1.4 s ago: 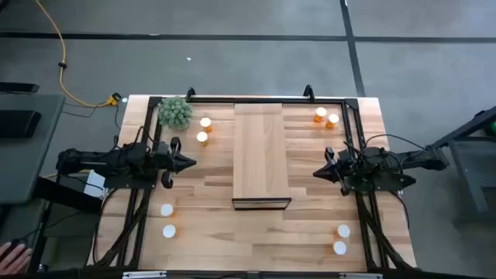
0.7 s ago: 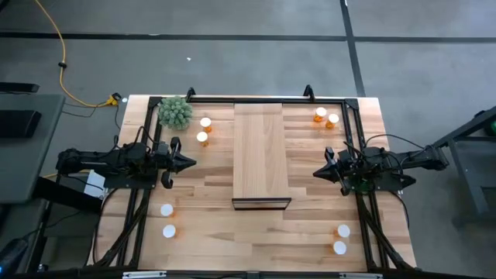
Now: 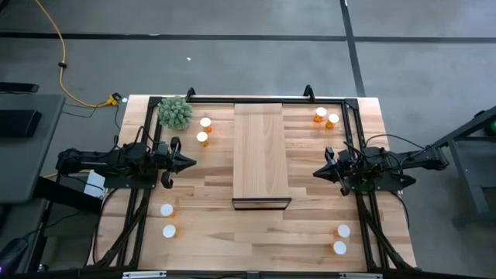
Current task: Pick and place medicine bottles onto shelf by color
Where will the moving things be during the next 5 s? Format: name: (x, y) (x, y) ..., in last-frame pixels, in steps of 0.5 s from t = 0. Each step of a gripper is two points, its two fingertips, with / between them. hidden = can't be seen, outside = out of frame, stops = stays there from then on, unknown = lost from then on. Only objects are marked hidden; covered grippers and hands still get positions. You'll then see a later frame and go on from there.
robot's right gripper: (312, 175)/(312, 175) (312, 175)/(312, 175) (312, 175)/(312, 175) (312, 175)/(312, 175) (312, 175)/(312, 175) (312, 175)/(312, 175) (312, 175)/(312, 175) (312, 175)/(312, 175) (311, 168)/(311, 168) (335, 125)/(335, 125) (322, 101)/(330, 100)

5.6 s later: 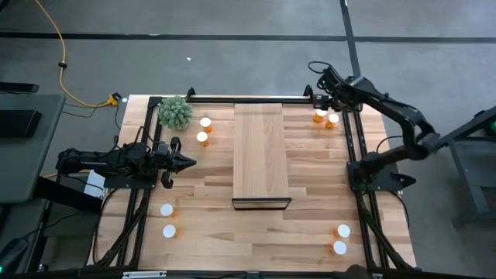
robot's right gripper: (327, 108)/(339, 109) (330, 118)/(342, 120) (331, 115)/(342, 120) (330, 114)/(341, 119) (330, 116)/(342, 122) (327, 113)/(339, 120) (329, 114)/(341, 121) (328, 117)/(340, 124) (329, 117)/(340, 124) (330, 118)/(338, 122) (329, 109)/(338, 110)

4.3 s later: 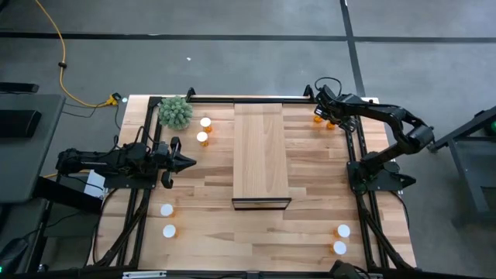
orange medicine bottle with white cap: (332, 122) hidden hidden hidden (277, 105) (277, 106) (276, 109) (274, 108) stops
robot's right gripper: (330, 119)/(338, 123) (333, 117)/(342, 120) (305, 99)/(313, 99) (274, 104)/(283, 101) (269, 108)/(278, 103) (269, 107)/(279, 102) (268, 109)/(278, 103) (261, 100)/(271, 93) (282, 99)/(287, 94) (283, 107)/(284, 107) (277, 107)/(277, 107)

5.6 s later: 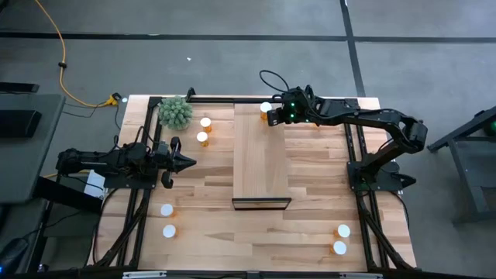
orange medicine bottle with white cap: (266, 111) (259, 110) (252, 109) stops
robot's right gripper: (271, 115)/(271, 115) (266, 111)/(266, 111) (258, 114)/(258, 114) (254, 112)/(254, 112) (261, 113)/(261, 113) (300, 102)/(300, 102) (321, 106)/(322, 106) (327, 106)/(339, 105) (316, 108)/(328, 108) (316, 111)/(327, 112) (313, 109)/(325, 110)

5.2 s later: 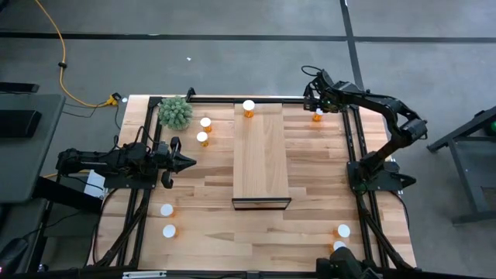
orange medicine bottle with white cap: (319, 114) (319, 114) (319, 114) (318, 113) (300, 104) hidden hidden hidden (263, 109) stops
robot's right gripper: (313, 109)/(325, 110) (314, 112)/(325, 112) (314, 111)/(325, 112) (317, 109)/(325, 109) (297, 102)/(304, 98) (267, 107)/(274, 101) (261, 111)/(267, 105) (259, 111)/(266, 104) (258, 112)/(267, 103) (288, 126)/(297, 115) (295, 130)/(298, 120)

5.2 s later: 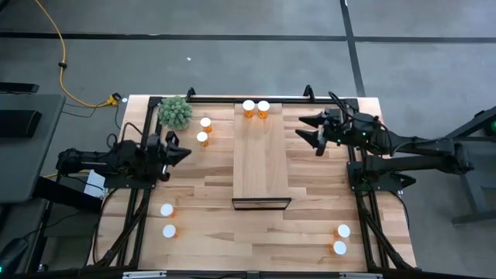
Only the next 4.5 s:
robot's left gripper: (191, 151)/(191, 151) (185, 128)/(186, 130) (178, 108)/(186, 120) (184, 113)/(192, 124) (187, 126)/(198, 132) (194, 133)/(205, 138) stops

